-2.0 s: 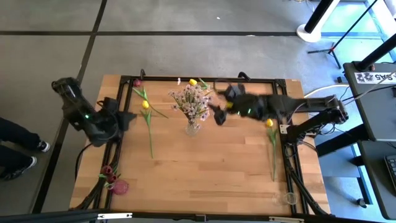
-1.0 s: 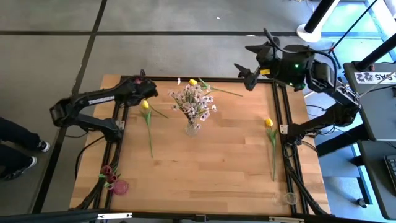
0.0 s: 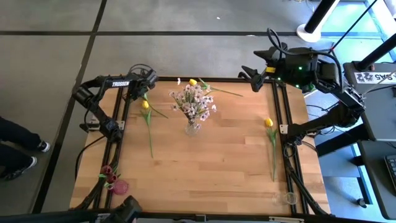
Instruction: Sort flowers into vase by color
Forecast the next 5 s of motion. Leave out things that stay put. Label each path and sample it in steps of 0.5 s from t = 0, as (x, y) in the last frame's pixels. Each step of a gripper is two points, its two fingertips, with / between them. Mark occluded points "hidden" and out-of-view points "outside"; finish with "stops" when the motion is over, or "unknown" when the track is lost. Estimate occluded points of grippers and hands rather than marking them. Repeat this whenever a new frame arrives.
dark red tulip: (147, 98) (149, 97) (150, 96) (147, 72) (135, 83) (108, 104) (102, 107) (101, 104) (114, 133) (117, 155) (108, 164)
robot's left gripper: (135, 94)/(139, 91) (143, 93)/(147, 90) (147, 94)/(147, 94) (148, 71)/(148, 71) (137, 79)/(137, 79) (116, 107)/(116, 107) (83, 108)/(83, 108) (105, 105)/(105, 105) (114, 135)/(114, 135) (122, 162)/(122, 162) (113, 171)/(113, 171)
robot's right gripper: (242, 66)/(254, 53) (231, 67)/(242, 54) (230, 67)/(242, 53) (232, 71)/(242, 56) (229, 72)/(239, 57) (224, 69)/(235, 59) (213, 75)/(225, 67) (212, 77)/(224, 69) (213, 80)/(224, 71) stops

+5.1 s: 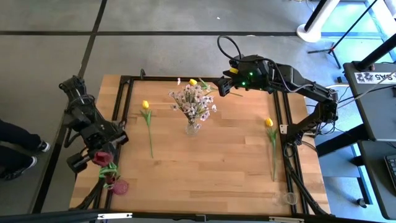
dark red tulip: (106, 165) (101, 147) (97, 150) (90, 158) (82, 164) (86, 179) (74, 192) (72, 182) (71, 179) (78, 179) (92, 179)
robot's left gripper: (111, 168)/(111, 168) (102, 138)/(102, 138) (99, 154)/(99, 154) (96, 173)/(96, 173) (84, 170)/(84, 170) (91, 184)/(91, 184) (71, 198)/(71, 198) (76, 183)/(76, 183) (74, 182)/(74, 182) (82, 184)/(82, 184) (99, 181)/(96, 182)
robot's right gripper: (212, 80)/(224, 73) (210, 81)/(222, 75) (208, 85)/(219, 78) (210, 88)/(222, 82) (211, 89)/(222, 82) (211, 89)/(222, 83) (210, 90)/(222, 84) stops

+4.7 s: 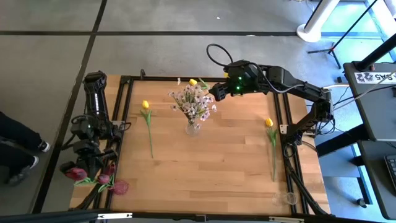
dark red tulip: (84, 178) (97, 180) (98, 179) (97, 177) (98, 174) (114, 173) stops
robot's left gripper: (89, 182)/(89, 182) (103, 182)/(98, 183) (104, 181)/(97, 184) (97, 178)/(92, 180) (93, 171)/(89, 172) (99, 154)/(98, 157) (130, 130)/(130, 133) (139, 118)/(143, 119) (141, 113)/(145, 113) (140, 105)/(145, 106) (143, 105)/(147, 105)
robot's right gripper: (210, 91)/(221, 87) (210, 91)/(221, 87) (209, 91)/(220, 86) (206, 88)/(216, 81) (206, 88)/(216, 79) (207, 91)/(217, 81) (213, 84)/(224, 74) (225, 80)/(234, 69) (217, 85)/(222, 77) (215, 92)/(217, 88) (222, 93)/(222, 93)

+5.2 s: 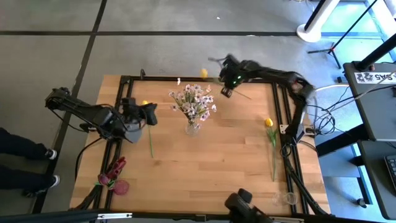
yellow tulip: (220, 82) (220, 63) (211, 125) (202, 152) (193, 154) (191, 151) (192, 154) (196, 158) (199, 159) (200, 159) (228, 164)
robot's left gripper: (153, 104)/(156, 104) (168, 103)/(170, 106) (190, 129)/(189, 134) (188, 160)/(185, 168) (199, 158)/(198, 166) (201, 156)/(200, 163) (199, 163)/(199, 163) (201, 171)/(201, 171) (202, 170)/(201, 170) (199, 171)/(199, 176) (182, 195)/(178, 204)
robot's right gripper: (226, 88)/(226, 88) (230, 76)/(230, 76) (220, 136)/(220, 136) (207, 168)/(207, 168) (204, 165)/(204, 165) (199, 161)/(199, 161) (204, 167)/(202, 157) (208, 161)/(204, 143) (196, 170)/(192, 155) (194, 165)/(194, 164) (222, 172)/(222, 172)

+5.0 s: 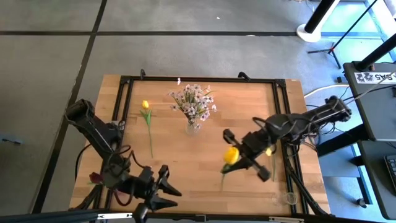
yellow tulip: (228, 164) (312, 189) (336, 202) (320, 200) (309, 193) (294, 192) (290, 189) stops
yellow tulip: (272, 142) (272, 142) (272, 142) (272, 142) (272, 142) (272, 142) (272, 142) (272, 142) (272, 142) (272, 142) (264, 137)
robot's left gripper: (182, 195)/(178, 204) (191, 184)/(188, 192) (194, 180)/(192, 188) (194, 180)/(192, 187) (195, 178)/(192, 186) (195, 178)/(194, 185) (201, 166)/(200, 172) (205, 159)/(204, 165) (207, 153)/(207, 159) (205, 161)/(205, 167) (195, 185)/(193, 192)
robot's right gripper: (222, 172)/(222, 172) (300, 199)/(299, 199) (333, 216)/(333, 215) (318, 205)/(317, 205) (307, 199)/(306, 199) (304, 191)/(296, 186) (317, 172)/(302, 162) (281, 106)/(282, 99) (257, 128)/(265, 124) (263, 128)/(272, 125) (269, 134)/(275, 132)

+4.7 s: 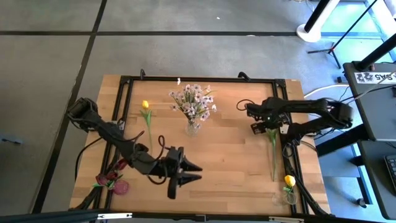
yellow tulip: (272, 142) (259, 134) (246, 127) (276, 152) (319, 182) (326, 190) (323, 193) (316, 195) (306, 195) (290, 197) (285, 196)
robot's left gripper: (202, 170)/(201, 177) (191, 191)/(188, 198) (195, 180)/(194, 187) (201, 161)/(202, 166) (196, 156)/(198, 160) (193, 151)/(195, 154) (193, 152)/(195, 156) (191, 158)/(192, 162) (189, 162)/(190, 166) (190, 156)/(192, 159) (173, 136)/(178, 138)
robot's right gripper: (265, 132)/(273, 129) (270, 133)/(272, 133) (244, 115)/(244, 115) (264, 145)/(264, 145) (316, 186)/(316, 186) (335, 187)/(335, 187) (332, 188)/(331, 188) (305, 191)/(305, 191) (299, 194)/(299, 194) (311, 203)/(301, 193) (329, 197)/(310, 182)

